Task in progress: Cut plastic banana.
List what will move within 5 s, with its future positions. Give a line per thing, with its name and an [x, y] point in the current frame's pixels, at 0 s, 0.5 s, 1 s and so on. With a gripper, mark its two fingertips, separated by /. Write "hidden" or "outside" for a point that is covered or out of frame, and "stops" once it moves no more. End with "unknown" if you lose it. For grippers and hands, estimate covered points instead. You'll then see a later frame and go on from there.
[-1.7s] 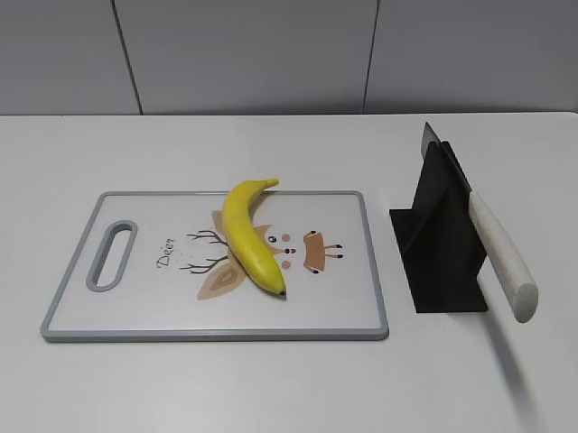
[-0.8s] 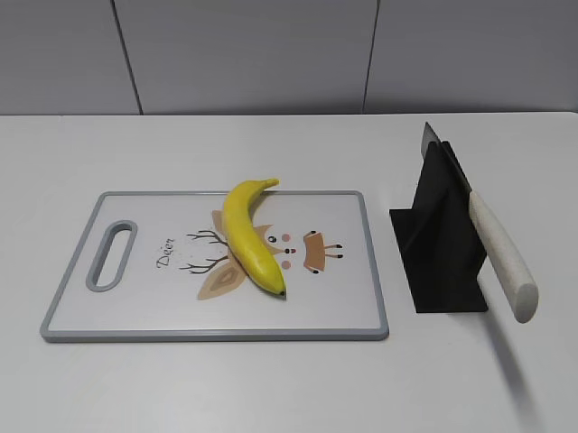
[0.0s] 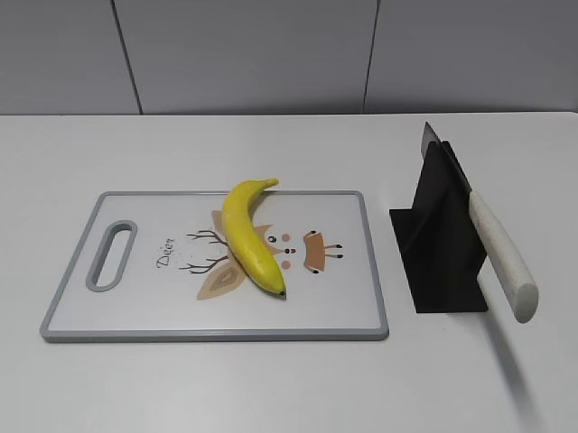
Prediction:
white-handled knife: [479, 218] [479, 218] [479, 218] [479, 218] [479, 218] [479, 218] [479, 218] [493, 204] [514, 174] [493, 152] [435, 139]
robot's right gripper: outside outside outside [570, 216]/outside [508, 271]/[566, 259] [462, 276]/[515, 268] [479, 272]/[501, 269] [493, 249]/[515, 247] [534, 209]/[556, 206] [558, 154]/outside [501, 145]/[512, 131]

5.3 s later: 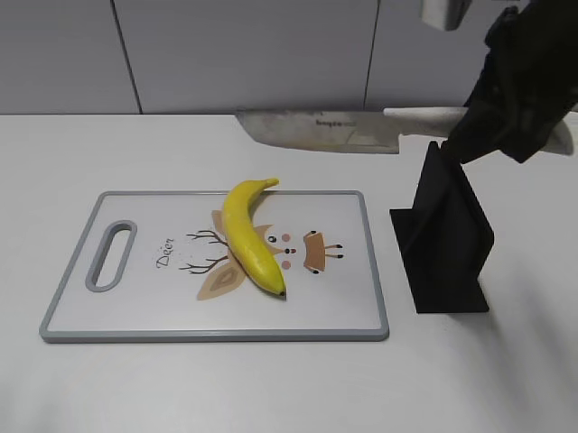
white-handled knife: [397, 131] [298, 142] [271, 138] [263, 136] [258, 140] [262, 160] [266, 181] [276, 194] [287, 206] [285, 182] [286, 159]
robot's left gripper: outside outside/[23, 128] [155, 107]/[152, 159] [165, 124]/[163, 147] [165, 148]/[165, 149] [187, 157]/[187, 158] [188, 183]/[188, 183] [198, 200]/[198, 200] [210, 219]/[210, 219] [203, 198]/[203, 198] [189, 147]/[189, 148]
robot's right gripper: [451, 152]/[457, 138] [380, 152]/[380, 140] [348, 144]/[348, 132] [337, 136]/[336, 124] [334, 149]/[334, 138] [353, 175]/[353, 164] [348, 196]/[348, 185] [351, 206]/[350, 195] [355, 234]/[354, 224] [351, 194]/[349, 184] [349, 142]/[348, 130]

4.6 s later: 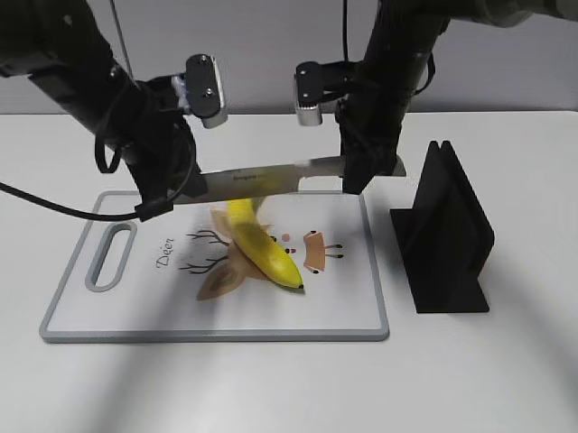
white-handled knife: [284, 179] [286, 156] [288, 134] [302, 112] [356, 95] [410, 77] [479, 118] [510, 153] [513, 160] [503, 172] [493, 183]
robot's left gripper: [201, 192]/[201, 192] [188, 145]/[188, 145] [184, 141]/[183, 158] [163, 75]/[181, 122] outside/[86, 22] outside outside outside outside stops
robot's right gripper: [349, 189]/[348, 179] [350, 140]/[349, 127] [353, 145]/[353, 133] [356, 129]/[357, 118] [375, 100]/[379, 90] [434, 111]/[447, 104] [491, 147]/[511, 145] [510, 210]/[531, 211] [521, 203]/[542, 204] [506, 216]/[526, 217] [491, 226]/[511, 226]

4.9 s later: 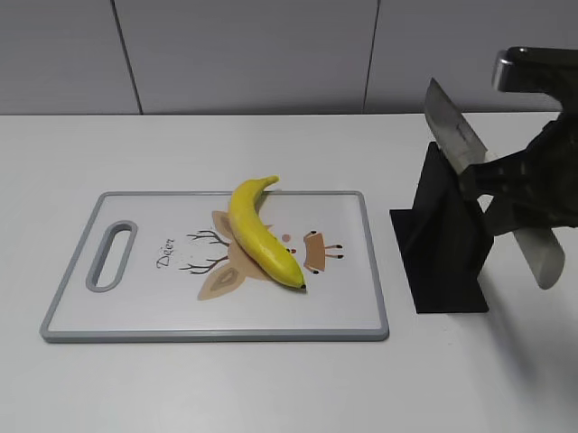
white-handled knife: [493, 182] [491, 187] [488, 193] [484, 200] [479, 207] [476, 213] stops
robot's right gripper: [492, 225]/[512, 226] [498, 222]/[518, 222] [491, 231]/[511, 231] [487, 237]/[506, 237] [475, 243]/[496, 244] [456, 235]/[509, 237] [484, 217]/[552, 206] outside outside outside outside

